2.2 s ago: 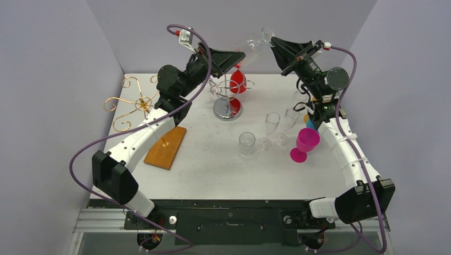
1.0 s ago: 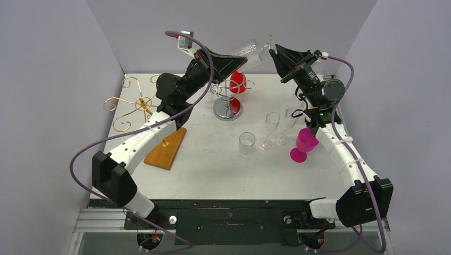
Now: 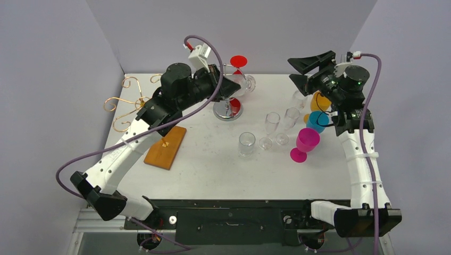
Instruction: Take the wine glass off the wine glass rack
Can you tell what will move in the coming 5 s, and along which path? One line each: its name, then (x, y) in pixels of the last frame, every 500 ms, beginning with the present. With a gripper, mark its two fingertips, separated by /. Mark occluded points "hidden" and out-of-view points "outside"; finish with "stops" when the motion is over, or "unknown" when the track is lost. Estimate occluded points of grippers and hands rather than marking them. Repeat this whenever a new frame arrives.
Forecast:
short clear goblet: (239, 85) hidden (216, 137) (221, 143) stops
robot's left gripper: (238, 85)/(239, 85) (222, 116)/(224, 116) (222, 141)/(224, 141) (227, 145)/(228, 146) (224, 144)/(228, 145) (225, 129)/(233, 130) (207, 73)/(218, 72) (192, 61)/(204, 58) (192, 63)/(203, 59) (194, 67)/(204, 63) (199, 69)/(207, 66)
robot's right gripper: (290, 60)/(291, 74) (289, 66)/(296, 79) (289, 67)/(296, 79) (287, 68)/(295, 81) (287, 68)/(294, 81) (285, 69)/(293, 81) (282, 70)/(290, 82) (277, 73)/(286, 84) (271, 76)/(280, 87) stops

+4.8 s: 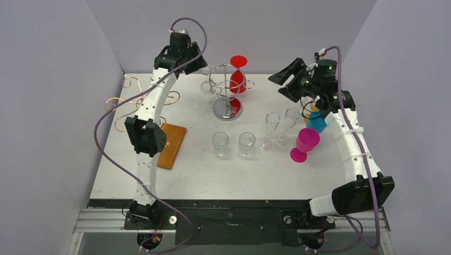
tall clear wine glass: (207, 82) (207, 82) (207, 82) (205, 82) (200, 81) (195, 79) (193, 73) (191, 68) (190, 64) (189, 59) (189, 57)
robot's left gripper: (198, 69)/(206, 65) (201, 69)/(205, 66) (202, 68)/(204, 67) (202, 67)/(203, 66) (199, 65)/(200, 64) (198, 63)/(198, 62) (194, 56)/(194, 55) (192, 51)/(193, 50) (190, 44)/(191, 44) (187, 39)/(188, 39) (184, 38)/(185, 37)
robot's right gripper: (269, 79)/(278, 89) (269, 79)/(278, 90) (269, 79)/(278, 90) (269, 79)/(278, 90) (269, 79)/(278, 90) (269, 80)/(278, 91) (269, 80)/(278, 91) (269, 80)/(278, 91) (265, 82)/(275, 91) (257, 74)/(272, 78) (225, 76)/(244, 72)

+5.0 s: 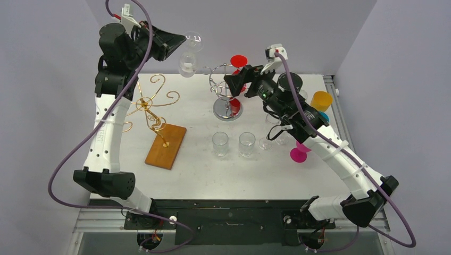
tall clear wine glass: (189, 57) (207, 70) (215, 73) (217, 77) (220, 79) (243, 70) (264, 58) (266, 57) (267, 62) (271, 66) (269, 67)
robot's left gripper: (184, 37)/(185, 37) (200, 50)/(200, 50) (209, 54)/(209, 53) (213, 54)/(213, 53) (218, 57)/(219, 51) (218, 54)/(222, 42) (226, 66)/(232, 59) (239, 70)/(243, 66) (251, 72)/(254, 69) (257, 71)/(258, 70) (262, 74)/(263, 74)
robot's right gripper: (226, 76)/(245, 72) (206, 81)/(225, 70) (211, 71)/(226, 64) (214, 69)/(220, 66) (219, 71)/(222, 70) (246, 57)/(249, 57) (273, 43)/(274, 44) (275, 43)/(275, 44) (274, 49)/(274, 50) (281, 54)/(281, 55) (288, 60)/(288, 61)

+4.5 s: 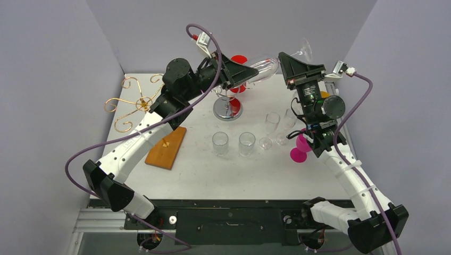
tall clear wine glass: (271, 66) (269, 67) (267, 69) (263, 70) (258, 79) (248, 110) (227, 142) (215, 163) stops
robot's left gripper: (256, 71)/(257, 70) (262, 74)/(263, 74) (258, 68)/(259, 67) (255, 67)/(256, 66) (251, 76)/(252, 76) (252, 119)/(253, 120) (226, 156)/(227, 157) (220, 164)/(222, 165) (220, 161)/(221, 162) (214, 157)/(224, 163) (210, 143)/(226, 151)
robot's right gripper: (281, 53)/(281, 54) (288, 59)/(288, 61) (283, 64)/(285, 68) (282, 67)/(286, 72) (310, 61)/(323, 70) (298, 66)/(315, 77) (282, 62)/(298, 74) (265, 55)/(279, 67) (257, 54)/(269, 65) (251, 52)/(261, 62) (243, 57)/(250, 64)

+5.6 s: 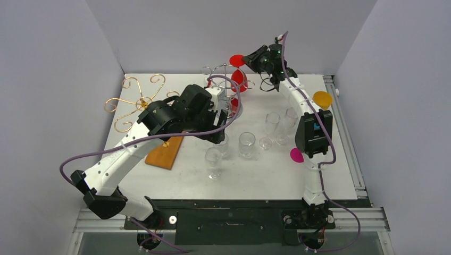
red wine glass: (239, 75) (241, 73) (247, 65) (258, 49) (269, 49) (269, 62) (266, 63) (265, 68) (262, 113) (249, 161) (245, 170)
robot's left gripper: (206, 132)/(223, 138) (206, 131)/(222, 137) (206, 129)/(223, 135) (222, 107)/(239, 109) (241, 73)/(256, 71) (244, 77)/(256, 74) (250, 69)/(254, 70) (259, 73)/(260, 73) (258, 116)/(259, 116) (254, 169)/(255, 170) (249, 173)/(252, 177)
robot's right gripper: (242, 59)/(244, 61) (244, 58)/(245, 59) (251, 52)/(252, 54) (269, 30)/(269, 31) (285, 33)/(285, 35) (296, 46)/(295, 48) (298, 51)/(296, 52) (299, 55)/(292, 61) (328, 55)/(332, 72) (328, 63)/(336, 79) (326, 66)/(335, 82)

